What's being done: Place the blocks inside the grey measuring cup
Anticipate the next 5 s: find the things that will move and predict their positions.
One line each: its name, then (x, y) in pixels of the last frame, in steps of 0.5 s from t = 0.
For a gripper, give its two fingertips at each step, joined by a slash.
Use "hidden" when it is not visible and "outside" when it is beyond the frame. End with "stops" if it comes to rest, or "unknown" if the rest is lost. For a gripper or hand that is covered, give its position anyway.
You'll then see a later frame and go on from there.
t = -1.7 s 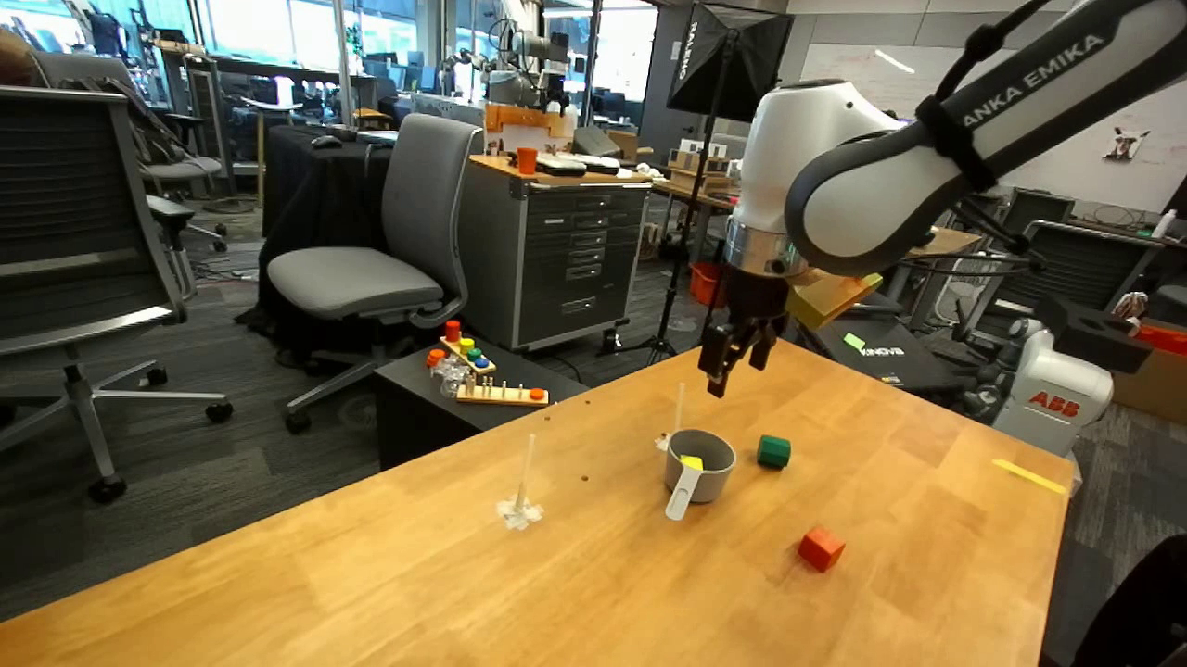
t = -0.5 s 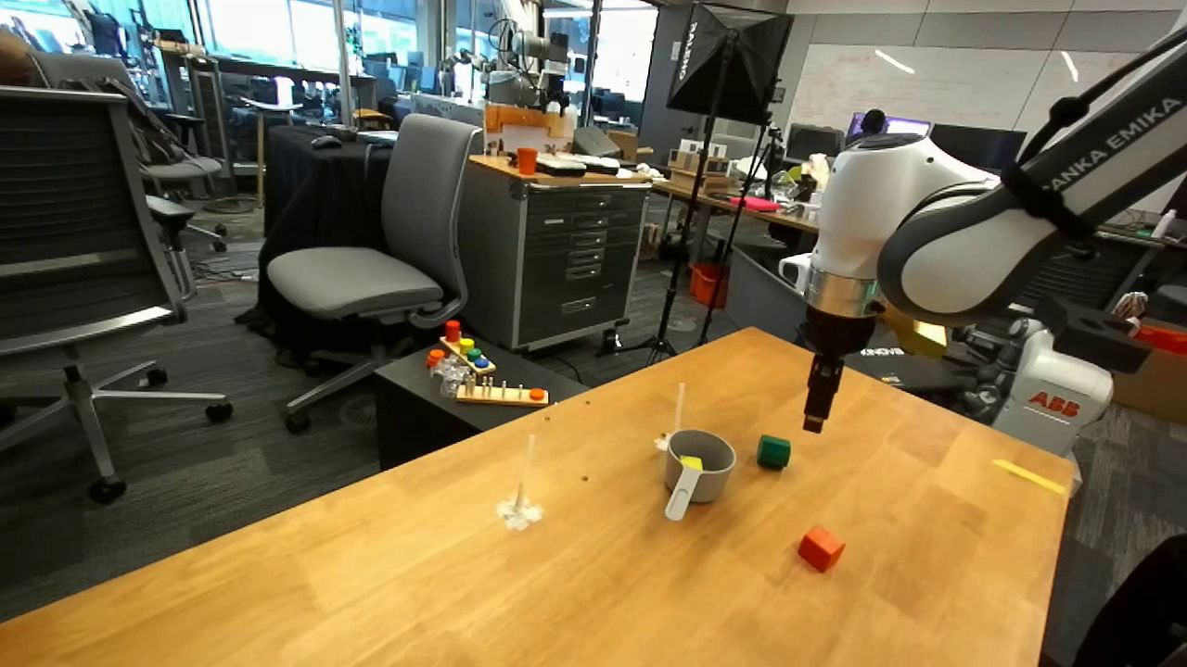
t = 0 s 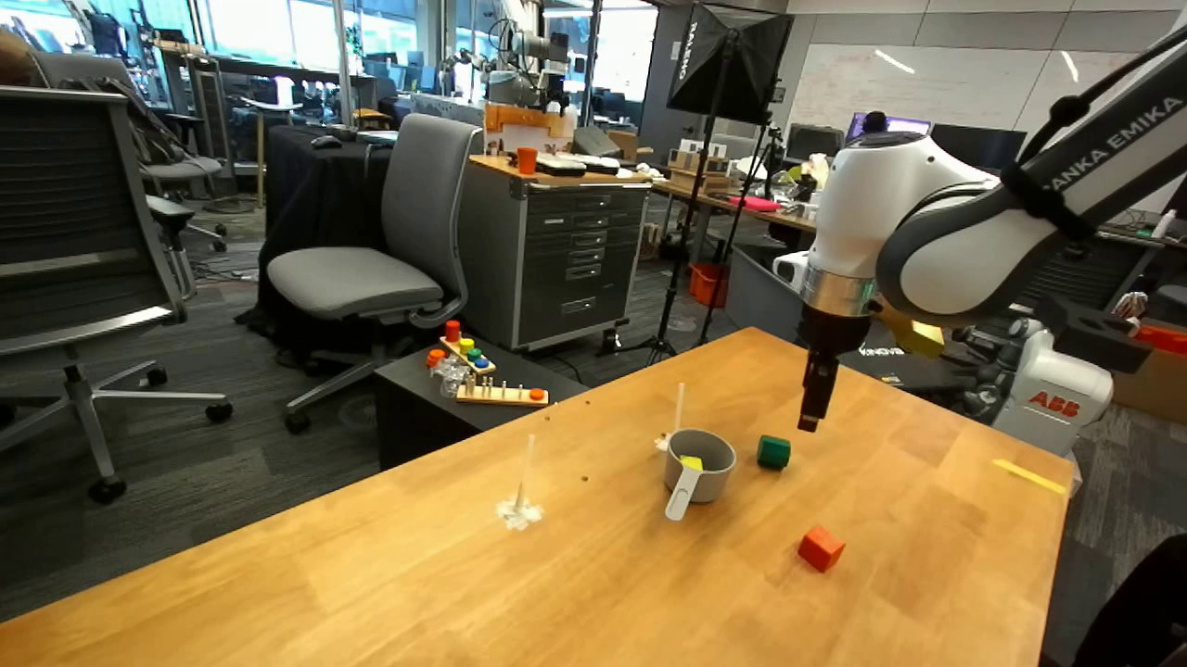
green block: (773, 452) (773, 452) (773, 452) (773, 452) (773, 452) (773, 452) (773, 452) (773, 452) (770, 447) (767, 441) (751, 430)
gripper: (812, 389)/(807, 429) (773, 388)/(784, 430) (776, 391)/(794, 432) (788, 415)/(807, 456) (783, 425)/(799, 467) (766, 408)/(769, 447) (770, 419)/(766, 458) (772, 420)/(766, 457) (769, 437)/(765, 467) (767, 442)/(764, 459) (744, 421)/(741, 438)

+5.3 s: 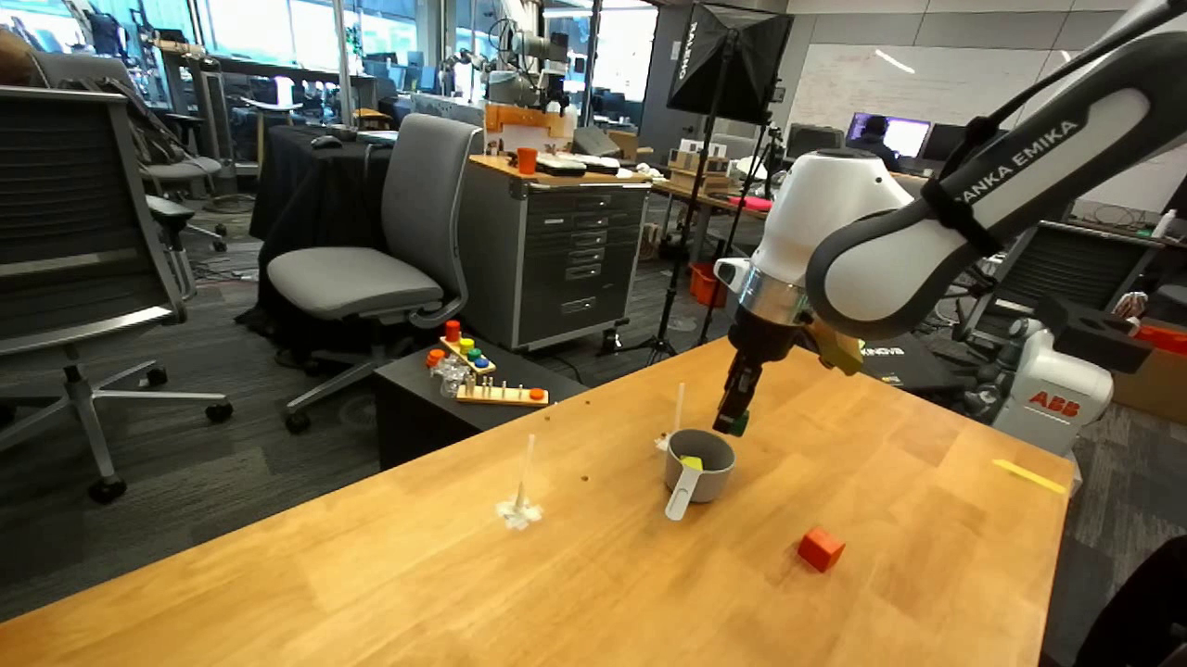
green block: (733, 421) (715, 419) (709, 419) (709, 447) (712, 456) stops
red-orange block: (820, 548) (820, 548) (820, 548) (820, 548) (820, 548) (820, 548) (820, 548) (820, 548) (820, 548) (818, 540) (811, 524)
gripper: (726, 414)/(722, 431) (707, 411)/(702, 428) (701, 409)/(697, 427) (701, 436)/(697, 456) (706, 427)/(698, 468) (737, 449)/(733, 493) (778, 472)/(780, 521) (815, 495)/(821, 547) (830, 511)/(836, 565) (824, 527)/(825, 553) (824, 522)/(825, 543)

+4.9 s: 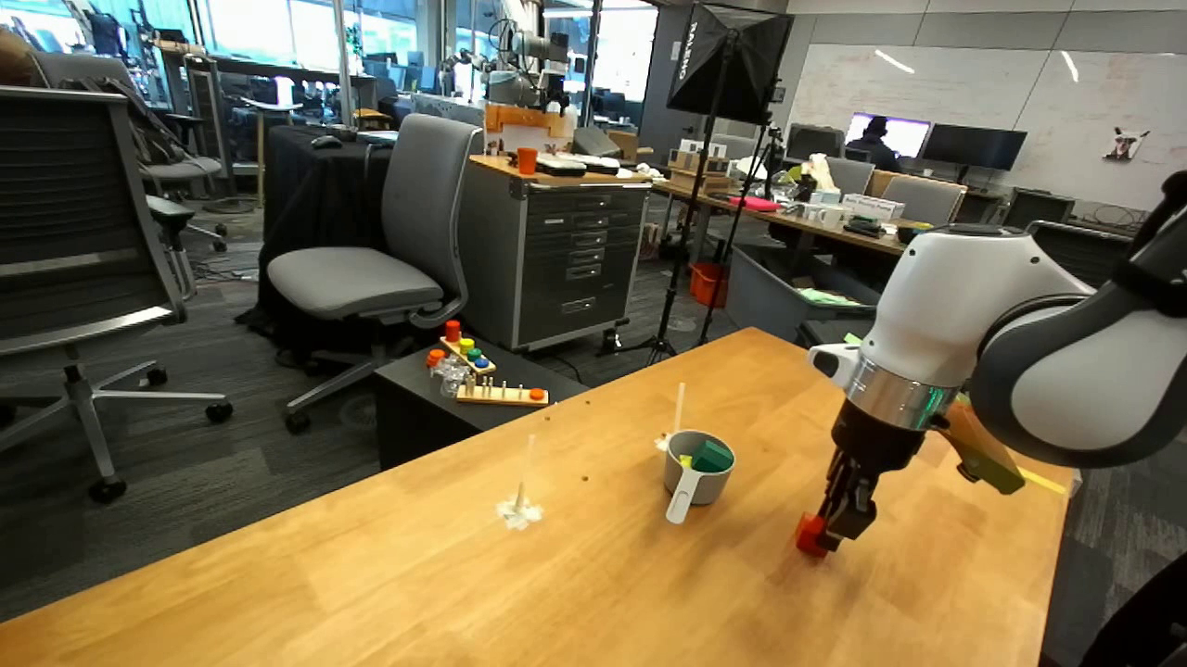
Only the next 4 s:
red-orange block: (816, 535) (799, 494) (764, 443) (739, 431) (717, 432) (695, 433) (692, 440) stops
gripper: (824, 526)/(825, 546) (809, 490)/(808, 509) (776, 436)/(771, 453) (741, 397)/(734, 411) (719, 396)/(710, 410) (712, 424)/(703, 438) (708, 428)/(698, 445) (717, 409)/(694, 443) (732, 374)/(708, 407)

